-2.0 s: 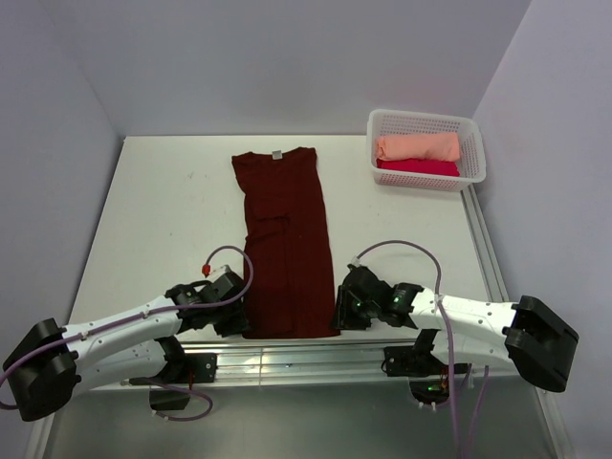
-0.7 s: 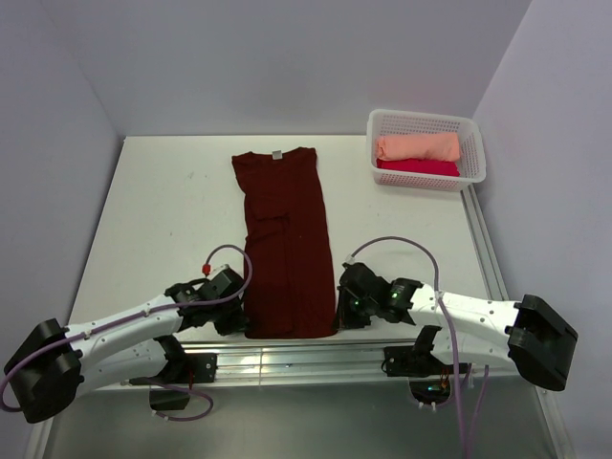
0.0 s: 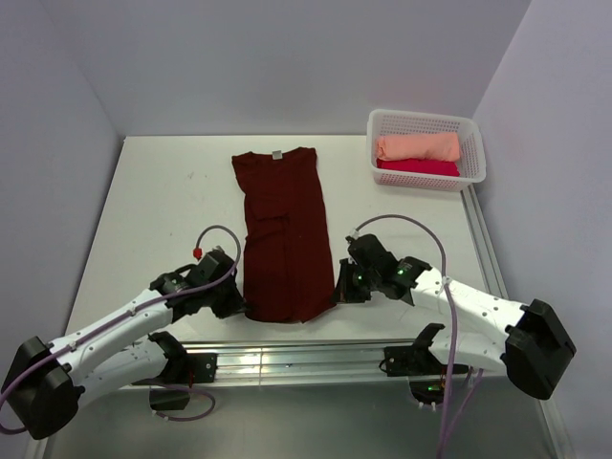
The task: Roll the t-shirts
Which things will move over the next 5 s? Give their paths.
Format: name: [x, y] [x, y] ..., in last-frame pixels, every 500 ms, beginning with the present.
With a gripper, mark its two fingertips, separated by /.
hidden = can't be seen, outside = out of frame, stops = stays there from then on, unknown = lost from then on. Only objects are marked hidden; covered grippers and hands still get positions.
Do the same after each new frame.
dark red t-shirt: [285, 235] [284, 226] [283, 220] stops
robot's left gripper: [248, 308]/[248, 308] [242, 291]/[242, 291] [244, 272]/[244, 272] [244, 256]/[244, 256] [245, 251]/[245, 251] [248, 253]/[248, 253] [234, 254]/[249, 241] [230, 251]/[247, 237] [240, 278]/[253, 269] [248, 279]/[252, 276] [258, 279]/[258, 279]
robot's right gripper: [331, 300]/[331, 300] [330, 284]/[330, 284] [328, 269]/[328, 269] [325, 252]/[325, 252] [326, 248]/[326, 248] [326, 248]/[326, 248] [317, 233]/[329, 237] [324, 240]/[336, 244] [327, 262]/[334, 264] [331, 273]/[331, 273] [331, 273]/[331, 273]

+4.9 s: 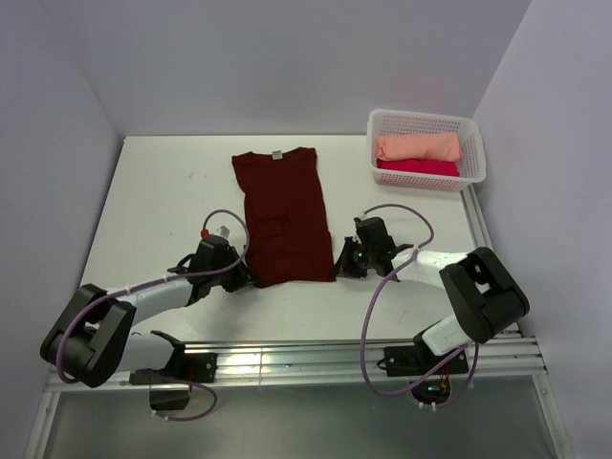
robot's left gripper: [257, 279]/[257, 279] [255, 280]/[255, 280] [244, 289]/[247, 287] [237, 293]/[249, 286] [236, 294]/[252, 284] [244, 293]/[258, 282] [247, 293]/[256, 284] [247, 297]/[256, 289] [251, 303]/[261, 295] [247, 302]/[258, 294] [246, 299]/[255, 292]
robot's right gripper: [331, 273]/[331, 273] [332, 273]/[332, 273] [336, 278]/[336, 278] [337, 281]/[337, 281] [333, 281]/[345, 285] [325, 283]/[337, 288] [326, 285]/[335, 289] [328, 285]/[336, 288] [339, 285]/[350, 288] [338, 288]/[349, 289] [332, 287]/[343, 287]

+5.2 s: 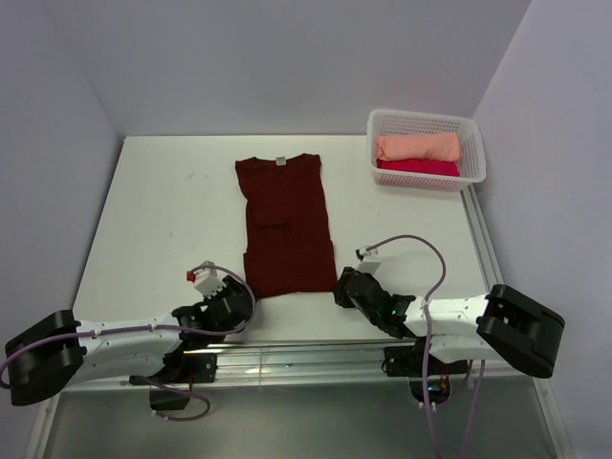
dark red t-shirt: [288, 227] [288, 227] [289, 229] [289, 231] [287, 226] [287, 221] [286, 218] [286, 214] stops
robot's left gripper: [244, 297]/[254, 290] [245, 294]/[251, 289] [250, 293]/[250, 293] [245, 299]/[245, 299] [241, 279]/[241, 279] [240, 253]/[240, 253] [237, 243]/[237, 243] [238, 233]/[238, 233] [239, 226]/[239, 226] [239, 222]/[239, 222] [225, 223]/[241, 214]
robot's right gripper: [333, 286]/[337, 286] [335, 286]/[335, 286] [338, 289]/[338, 289] [336, 293]/[336, 293] [336, 270]/[336, 270] [334, 253]/[334, 253] [333, 238]/[333, 238] [331, 228]/[331, 228] [330, 223]/[330, 223] [328, 218]/[328, 218] [325, 212]/[341, 216]

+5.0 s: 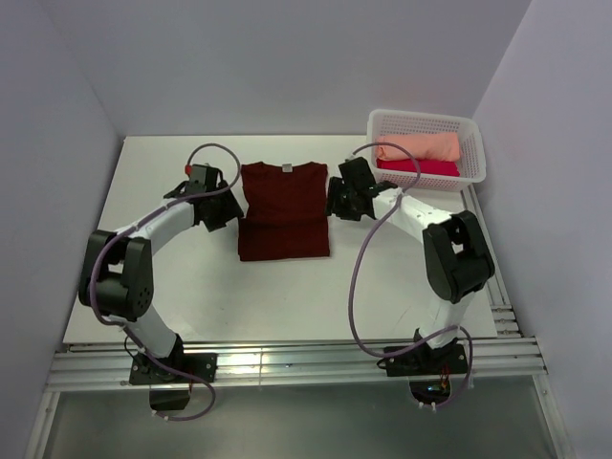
robot's left gripper: [226, 224]/[242, 215] [225, 219]/[235, 214] [238, 225]/[241, 224] [229, 229]/[239, 223] [232, 258]/[244, 253] [234, 259]/[246, 254] [235, 255]/[247, 251] [237, 256]/[250, 252] [240, 254]/[252, 251] [244, 252]/[247, 251] [246, 255]/[246, 255]
robot's right gripper: [325, 213]/[340, 216] [329, 214]/[329, 214] [323, 221]/[323, 221] [328, 221]/[336, 224] [332, 255]/[344, 257] [326, 245]/[339, 246] [322, 246]/[333, 246] [324, 250]/[330, 250] [327, 250]/[327, 250] stops

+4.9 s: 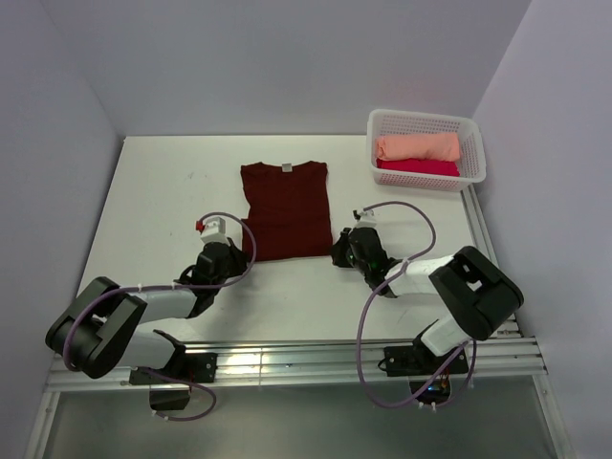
dark red t-shirt: [286, 211] [292, 225] [300, 239] [303, 239] [303, 233] [304, 228] [303, 226] [302, 226] [295, 237] [295, 252] [295, 256]
robot's left gripper: [246, 254]/[246, 254] [251, 269]/[251, 269] [251, 277]/[251, 277] [253, 264]/[253, 264] [251, 248]/[251, 248] [257, 225]/[257, 225] [259, 220]/[259, 220] [261, 222]/[261, 222] [261, 218]/[261, 218] [262, 221]/[273, 219] [246, 198]/[263, 193]
robot's right gripper: [331, 249]/[331, 249] [334, 268]/[334, 268] [343, 285]/[343, 285] [348, 280]/[348, 280] [350, 252]/[350, 252] [350, 232]/[350, 232] [347, 224]/[347, 224] [345, 229]/[345, 229] [334, 255]/[334, 255] [329, 297]/[335, 300] [306, 274]/[336, 272]

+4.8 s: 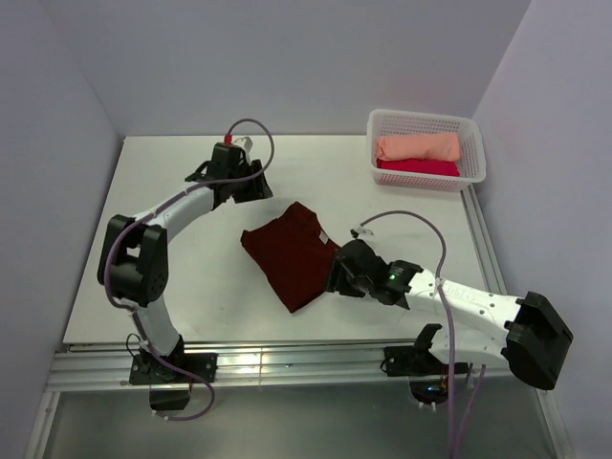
dark red t-shirt: [295, 256] [295, 256] [295, 256] [295, 256] [296, 256] [296, 256] [296, 255] [304, 253] [309, 252] stops
robot's left gripper: [257, 197]/[271, 194] [230, 241]/[253, 231] [231, 248]/[252, 234] [243, 247]/[259, 234] [252, 236]/[252, 236] [252, 234]/[253, 234] [247, 238]/[255, 232] [234, 225]/[250, 214] [238, 242]/[254, 232] [260, 239]/[276, 230] [258, 249]/[277, 237]
robot's right gripper: [323, 284]/[339, 287] [283, 273]/[312, 260] [258, 282]/[282, 261] [262, 276]/[284, 255] [264, 275]/[284, 254] [267, 267]/[285, 249] [277, 261]/[278, 260] [282, 262]/[284, 261] [285, 261]/[286, 261] stops

